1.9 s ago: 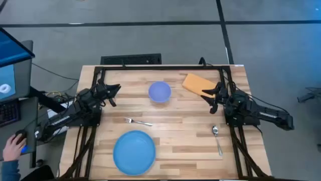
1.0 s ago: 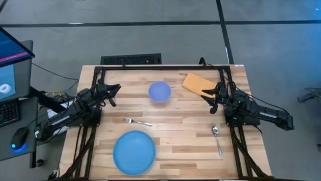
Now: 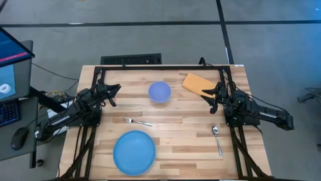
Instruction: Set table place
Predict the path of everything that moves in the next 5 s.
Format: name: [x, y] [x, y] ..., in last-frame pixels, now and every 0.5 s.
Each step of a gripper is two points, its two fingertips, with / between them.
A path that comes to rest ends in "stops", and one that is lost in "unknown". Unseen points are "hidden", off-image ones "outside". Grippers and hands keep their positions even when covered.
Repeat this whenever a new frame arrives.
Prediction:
robot's left gripper: [120, 85]/[121, 86] [120, 85]/[121, 86] [120, 85]/[121, 86] [120, 85]/[121, 86] [120, 85]/[121, 86] [122, 88]/[122, 89] [122, 99]/[121, 104] [130, 107]/[129, 112] [134, 124]/[134, 129] [134, 127]/[134, 132] [133, 130]/[134, 134]

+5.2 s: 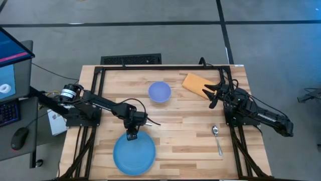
blue plate: [134, 153] [136, 153] [149, 150] [160, 146] [162, 145] stops
robot's left gripper: [133, 131]/[134, 134] [134, 133]/[134, 133] [140, 127]/[140, 127] [154, 126]/[154, 126] [157, 125]/[157, 125] [157, 125]/[157, 125] [157, 124]/[158, 125] [153, 116]/[154, 120] [157, 102]/[157, 106] [157, 100]/[157, 104] [158, 101]/[158, 102]

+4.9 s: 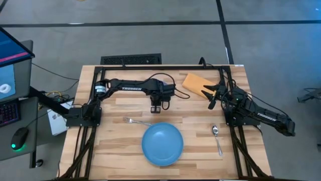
purple bowl: [160, 92] [158, 91] [156, 96] [160, 113] [161, 133] [161, 138] stops
robot's left gripper: [157, 101]/[157, 103] [157, 102]/[157, 102] [155, 107]/[155, 107] [158, 126]/[158, 126] [161, 145]/[161, 145] [160, 153]/[160, 153] [160, 153]/[160, 155] [161, 152]/[161, 154] [162, 151]/[162, 155] [158, 119]/[159, 124] [153, 100]/[155, 105]

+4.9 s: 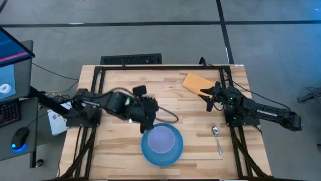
metal fork: [137, 122] [137, 122] [137, 122] [137, 122] [137, 122] [137, 122] [138, 121] [139, 119] [145, 113] [156, 105] [166, 101]
robot's left gripper: [154, 103]/[155, 108] [157, 104]/[157, 109] [145, 108]/[145, 112] [139, 113]/[139, 117] [134, 115]/[134, 119] [136, 120]/[136, 123] [137, 121]/[137, 124] [138, 120]/[138, 120] [143, 107]/[143, 107] [158, 98]/[158, 98] [163, 101]/[163, 101]

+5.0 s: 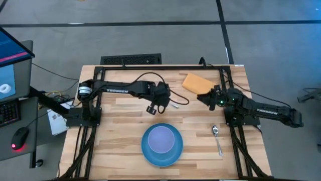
metal fork: [166, 101] [166, 103] [166, 100] [165, 98] [165, 99] [165, 99] [165, 99] [166, 100] [171, 102] [177, 104] [182, 108]
robot's left gripper: [163, 101]/[163, 101] [163, 102]/[163, 102] [163, 98]/[163, 98] [162, 98]/[162, 98] [162, 99]/[162, 99] [163, 98]/[163, 98] [162, 99]/[162, 99] [162, 99]/[162, 99] [162, 98]/[162, 99] [155, 87]/[155, 90] [154, 86]/[155, 89]
robot's right gripper: [197, 98]/[197, 95] [192, 102]/[193, 94] [178, 105]/[179, 96] [168, 107]/[169, 99] [167, 105]/[168, 96] [168, 104]/[168, 98] [168, 103]/[168, 99] [168, 102]/[168, 99] [168, 102]/[168, 101] [169, 102]/[170, 101] [181, 108]/[181, 107]

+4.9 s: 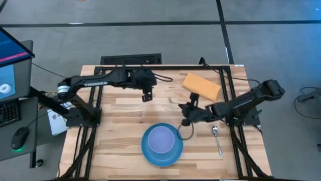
metal fork: [181, 106] [187, 117] [192, 129] [193, 134] [193, 136] [195, 140] [200, 144] [202, 145] [203, 145] [200, 145] [198, 145]
robot's left gripper: [153, 84]/[154, 87] [153, 90]/[154, 92] [154, 96]/[155, 99] [154, 103]/[155, 106] [154, 110]/[154, 113] [154, 113]/[154, 116] [153, 116]/[154, 118] stops
robot's right gripper: [178, 105]/[179, 104] [191, 117]/[191, 116] [195, 129]/[195, 128] [192, 135]/[192, 135] [192, 145]/[193, 142] [192, 151]/[193, 146] [194, 160]/[195, 152] [193, 155]/[194, 150] [204, 146]/[206, 142] [206, 145]/[207, 141] [202, 143]/[203, 140]

